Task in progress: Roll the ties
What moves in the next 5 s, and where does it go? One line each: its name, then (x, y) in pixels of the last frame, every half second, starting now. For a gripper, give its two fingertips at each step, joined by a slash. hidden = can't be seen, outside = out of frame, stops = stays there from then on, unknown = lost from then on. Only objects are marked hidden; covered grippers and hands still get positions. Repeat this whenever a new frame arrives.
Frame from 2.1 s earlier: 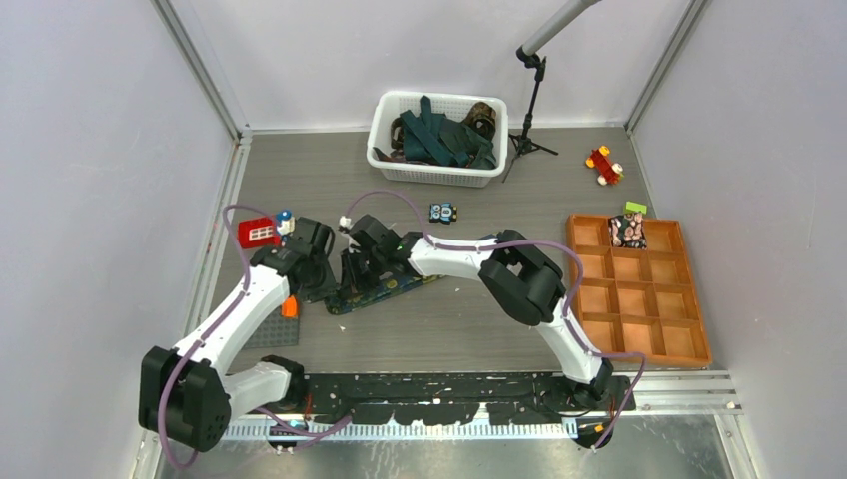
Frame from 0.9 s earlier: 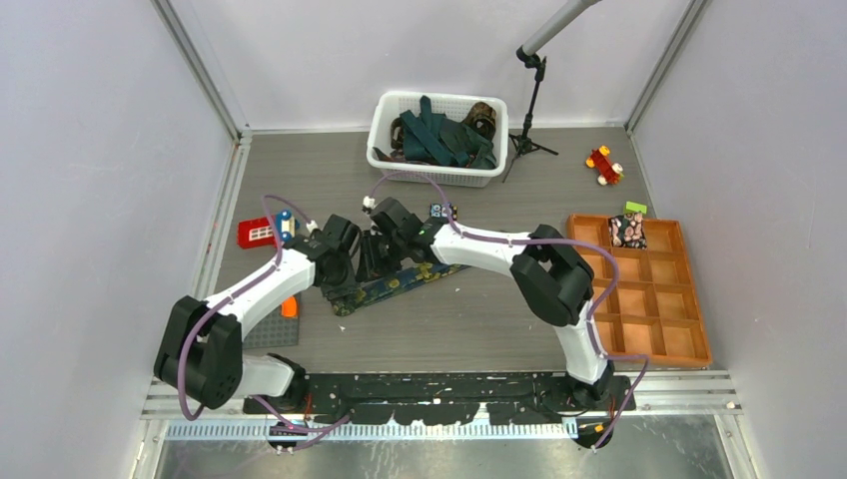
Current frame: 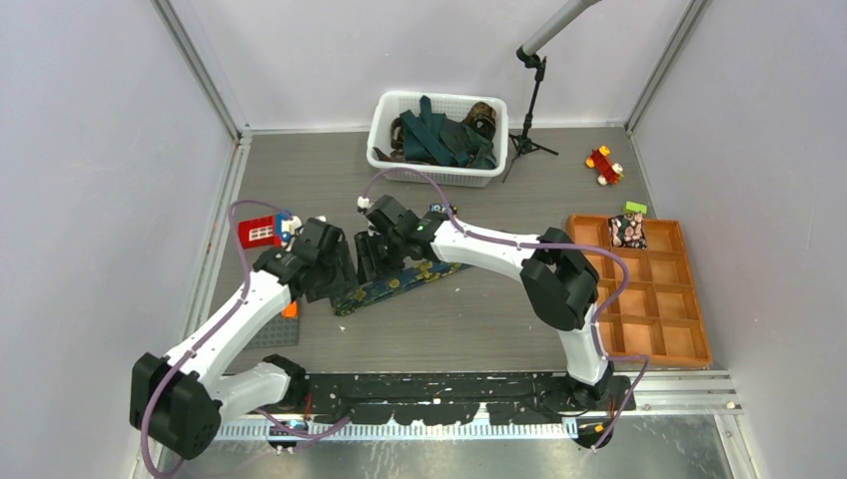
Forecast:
robot's left gripper: (330, 293)/(356, 285) (309, 300)/(332, 289) (310, 309)/(331, 298) (321, 312)/(340, 300) (325, 303)/(343, 292) (328, 300)/(343, 290) (334, 299)/(346, 289) (325, 301)/(343, 288) (321, 300)/(340, 288) (326, 295)/(343, 284) (334, 288)/(342, 283)
robot's right gripper: (358, 283)/(372, 279) (342, 293)/(353, 289) (355, 296)/(359, 295) (359, 296)/(363, 294) (360, 292)/(364, 291) (360, 291)/(364, 290) (364, 288)/(369, 286) (360, 279)/(367, 277) (352, 283)/(361, 280) stops

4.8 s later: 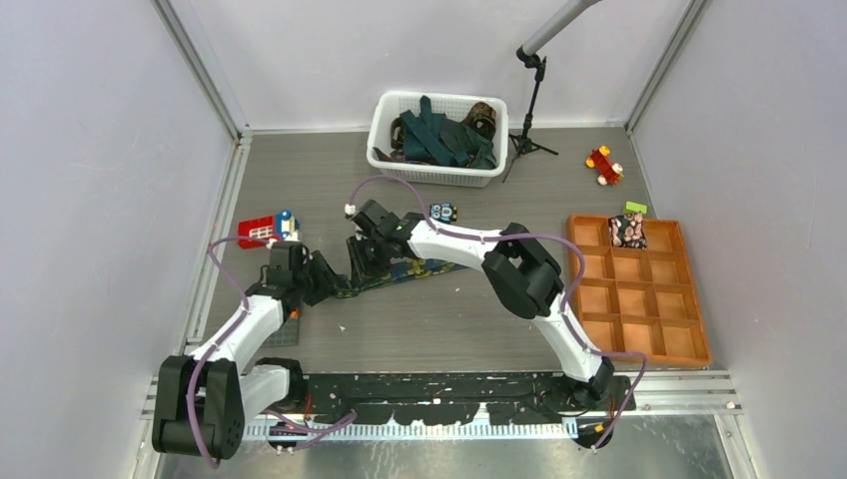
dark blue tie with yellow flowers: (396, 275) (397, 274) (398, 276) (413, 271) (417, 270) (418, 268) (420, 267) stops
robot's left gripper: (333, 291)/(343, 284) (330, 286)/(338, 281) (321, 288)/(331, 285) (323, 281)/(332, 281) (334, 275)/(343, 277) (341, 276)/(354, 278) (346, 275)/(366, 279) (362, 273)/(388, 274) (332, 269)/(361, 263) (316, 282)/(339, 272) (328, 277)/(350, 268)
robot's right gripper: (353, 285)/(361, 283) (347, 283)/(355, 281) (341, 287)/(348, 285) (388, 267)/(403, 265) (423, 252)/(445, 250) (460, 246)/(484, 246) (459, 243)/(483, 243) (444, 236)/(467, 238) (403, 245)/(425, 247) (362, 262)/(380, 264) (373, 265)/(380, 266)

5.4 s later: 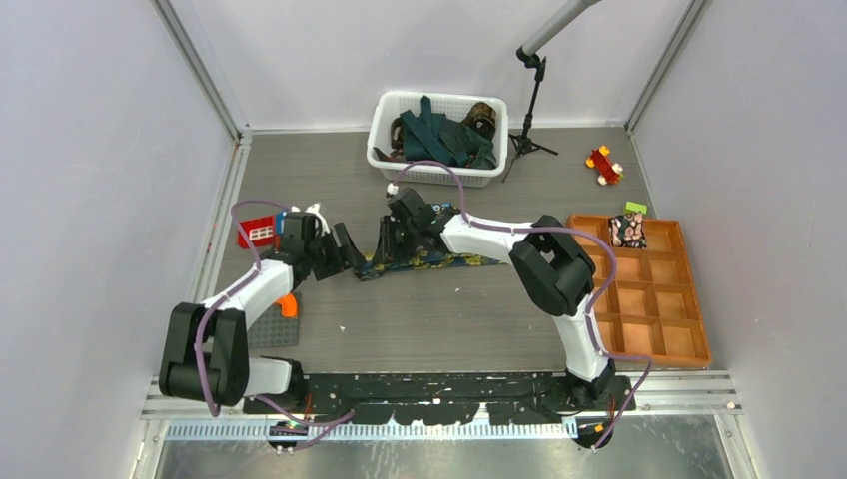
dark blue tie with yellow flowers: (426, 262) (429, 259) (427, 257) (421, 258) (416, 261) (413, 267) (412, 271) (408, 270) (412, 269) (421, 269) (422, 269)
robot's left gripper: (342, 268)/(363, 259) (353, 269)/(371, 260) (362, 263)/(371, 258) (358, 270)/(366, 267) (344, 283)/(353, 279) (340, 282)/(349, 279) (333, 276)/(343, 273) (333, 267)/(343, 267) (341, 260)/(350, 263) (358, 257)/(369, 261) (371, 260)/(388, 266)
robot's right gripper: (377, 260)/(383, 261) (379, 258)/(385, 258) (379, 255)/(385, 255) (380, 254)/(396, 254) (396, 250)/(409, 249) (407, 266)/(419, 265) (414, 269)/(427, 268) (419, 250)/(433, 250) (435, 248)/(448, 248) (447, 242)/(461, 243) (451, 239)/(467, 241)

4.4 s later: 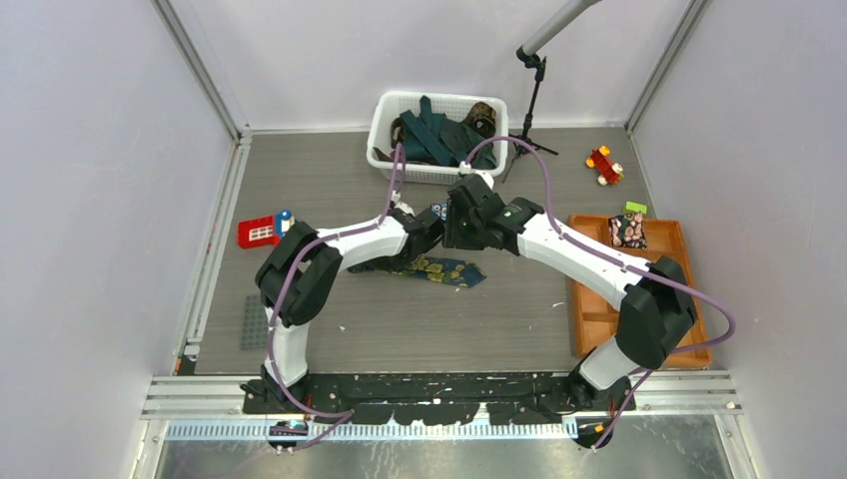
dark blue tie with yellow flowers: (421, 269) (422, 269) (430, 265) (430, 265) (430, 265) (435, 266) (449, 270) (457, 277) (467, 281) stops
robot's left gripper: (356, 257)/(366, 260) (369, 260)/(385, 266) (383, 258)/(407, 263) (352, 251)/(376, 251) (354, 253)/(375, 250) (364, 257)/(384, 252) (379, 262)/(399, 258) (384, 271)/(404, 267) (398, 288)/(419, 280) (389, 281)/(414, 277) (392, 283)/(417, 284)
robot's right gripper: (445, 242)/(458, 243) (451, 240)/(467, 241) (449, 238)/(465, 240) (416, 241)/(431, 243) (425, 222)/(442, 220) (403, 231)/(418, 232) (401, 247)/(416, 249) (411, 248)/(430, 250) (421, 254)/(440, 256) (431, 248)/(451, 247) (427, 270)/(445, 270)

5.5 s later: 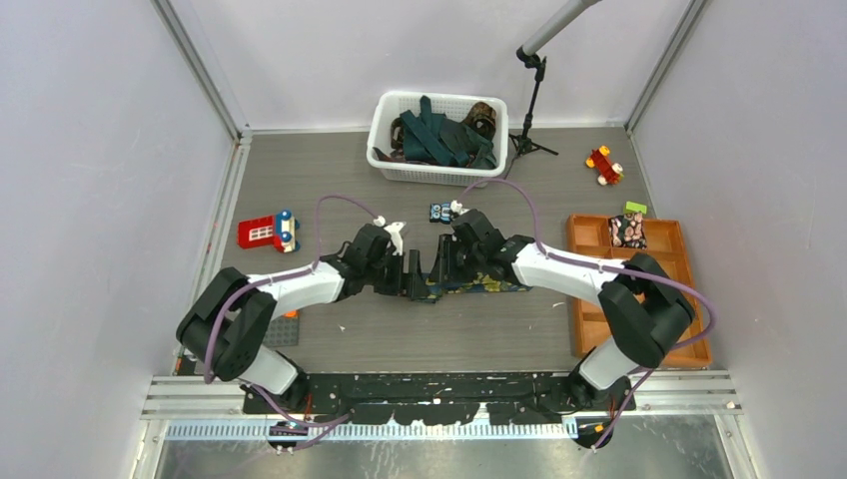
dark blue tie with yellow flowers: (471, 282) (471, 282) (463, 277) (452, 282) (444, 285) (436, 288) stops
robot's left gripper: (404, 288)/(427, 291) (414, 285)/(430, 286) (409, 281)/(419, 281) (394, 283)/(405, 284) (380, 274)/(392, 276) (371, 268)/(382, 274) (385, 266)/(395, 275) (401, 272)/(422, 289) (373, 256)/(400, 264) (383, 272)/(407, 278) (395, 278)/(408, 281)
robot's right gripper: (431, 278)/(442, 279) (430, 280)/(440, 281) (434, 265)/(451, 266) (440, 277)/(454, 278) (438, 286)/(452, 287) (455, 258)/(471, 261) (490, 247)/(507, 254) (497, 240)/(516, 247) (487, 241)/(505, 249) stops

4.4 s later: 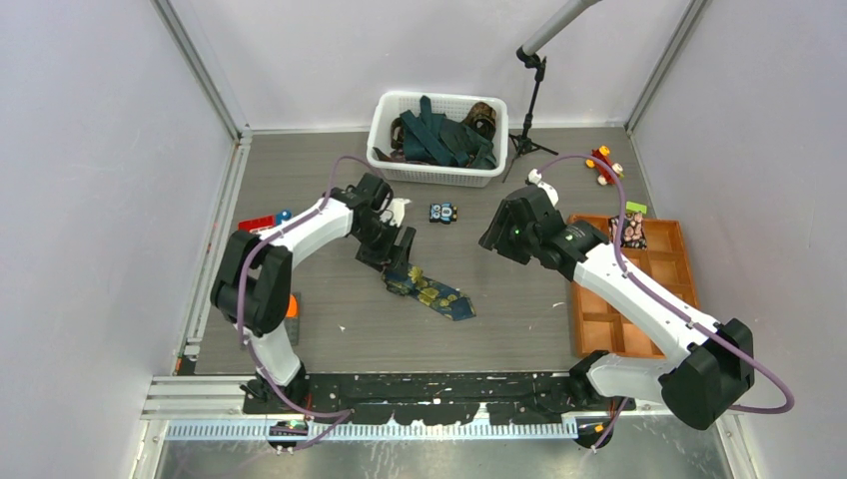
dark blue tie with yellow flowers: (429, 290) (432, 292) (432, 291) (406, 284) (406, 284) (418, 281) (422, 278) (419, 276) (416, 273) (419, 271) (422, 270)
robot's left gripper: (383, 270)/(407, 276) (391, 276)/(408, 280) (399, 273)/(410, 278) (375, 264)/(385, 271) (375, 261)/(383, 270) (386, 263)/(401, 278) (398, 263)/(416, 278) (417, 274)/(437, 288) (425, 267)/(448, 278) (374, 297)/(378, 298) (397, 292)/(399, 292)
robot's right gripper: (482, 241)/(500, 249) (482, 241)/(500, 249) (484, 241)/(503, 249) (479, 263)/(496, 270) (487, 257)/(504, 264) (497, 256)/(514, 264) (506, 240)/(524, 249) (515, 234)/(533, 244) (512, 226)/(529, 235) (450, 224)/(454, 225) (432, 245)/(434, 245)

